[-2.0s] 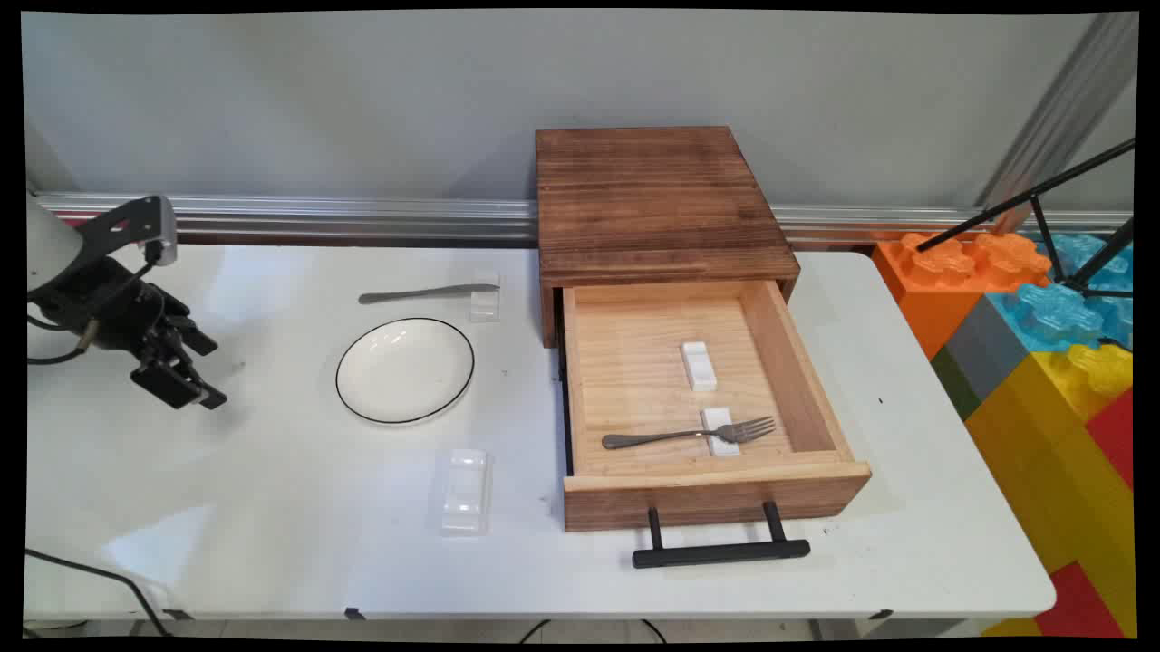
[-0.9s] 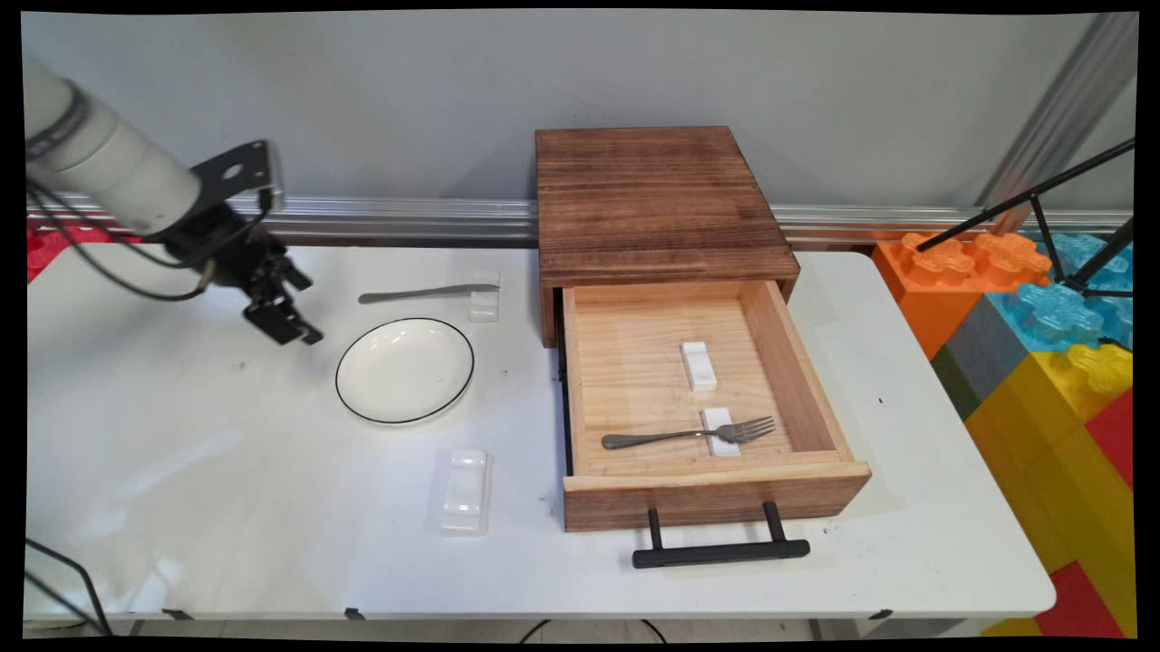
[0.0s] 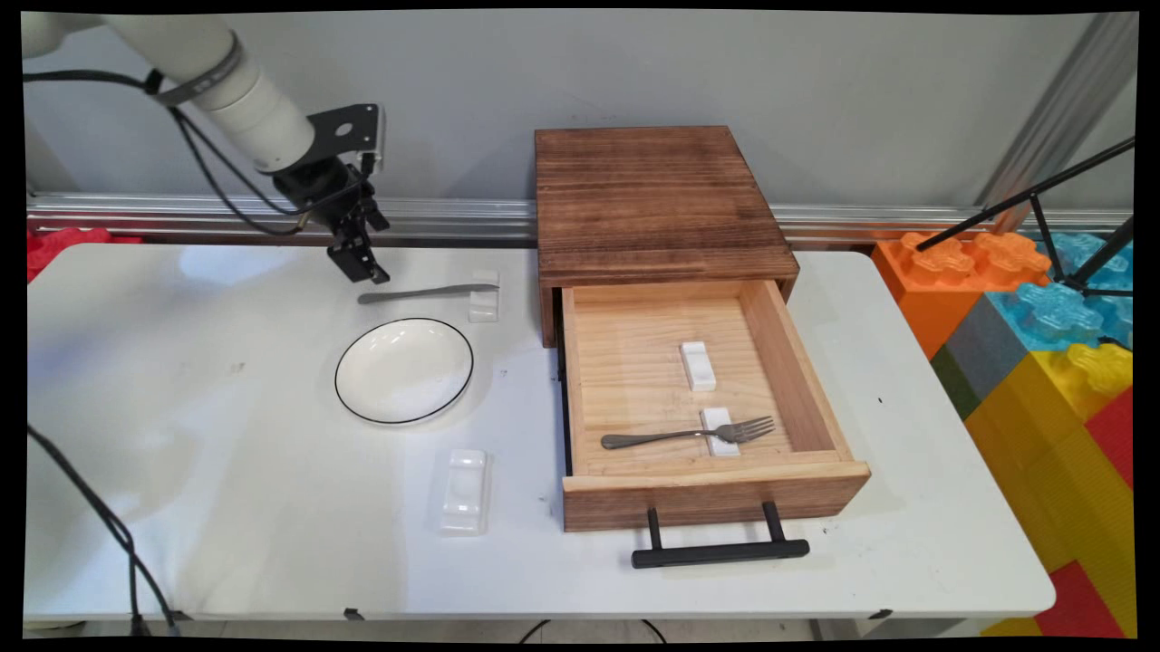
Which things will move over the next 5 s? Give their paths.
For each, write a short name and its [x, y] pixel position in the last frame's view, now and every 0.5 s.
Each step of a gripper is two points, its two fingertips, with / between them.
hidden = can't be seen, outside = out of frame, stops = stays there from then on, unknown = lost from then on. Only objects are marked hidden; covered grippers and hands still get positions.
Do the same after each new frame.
silver table knife: [428, 292] [428, 292] [428, 292] [428, 292] [428, 292] [428, 292] [428, 292] [428, 291] [424, 286] [409, 261] [385, 255]
black robot gripper: [384, 279]/[384, 226] [388, 279]/[394, 231] [397, 284]/[406, 239] [405, 291]/[414, 247] [414, 298]/[421, 254] [417, 298]/[422, 265] [419, 298]/[422, 276] [420, 297]/[422, 286] [419, 292]/[420, 281] [405, 268]/[407, 257] [382, 264]/[385, 252]

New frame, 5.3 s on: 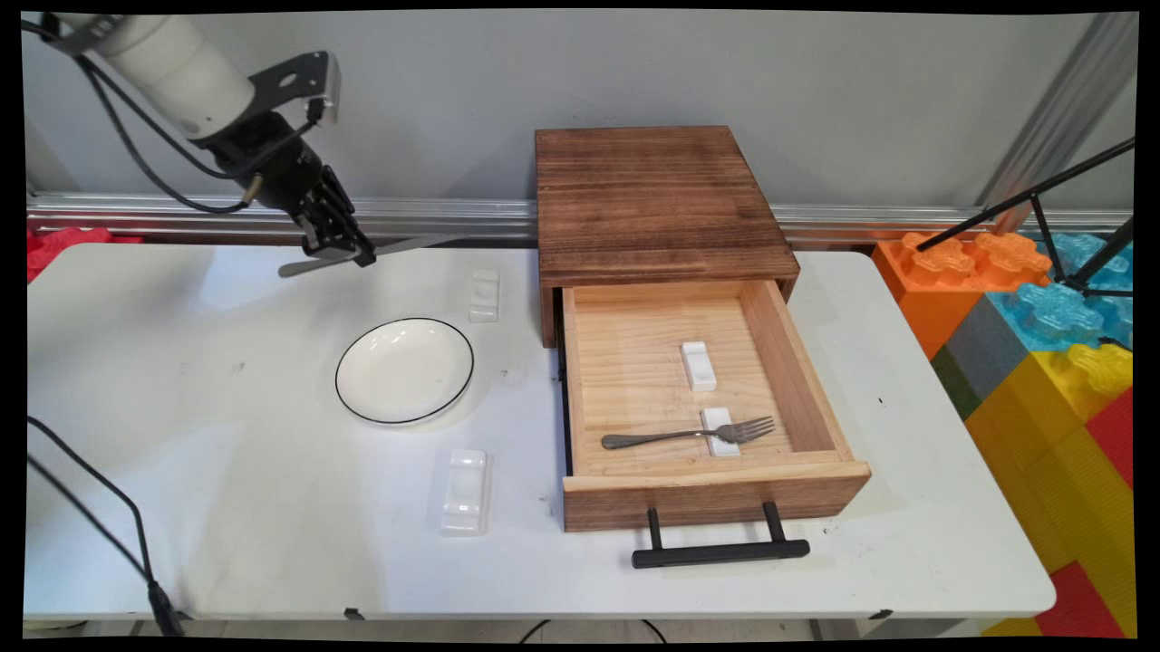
silver table knife: [368, 252] [429, 269] [554, 258] [641, 266] [661, 285] [680, 303] [685, 320] [683, 334] [680, 349] [681, 357] [683, 361]
black robot gripper: [366, 263]/[370, 250] [422, 280]/[425, 267] [543, 273]/[546, 258] [628, 280]/[630, 266] [650, 298]/[651, 285] [671, 316]/[671, 303] [676, 332]/[676, 320] [673, 347]/[673, 334] [670, 362]/[670, 349] [672, 369]/[670, 356] [674, 372]/[672, 360]

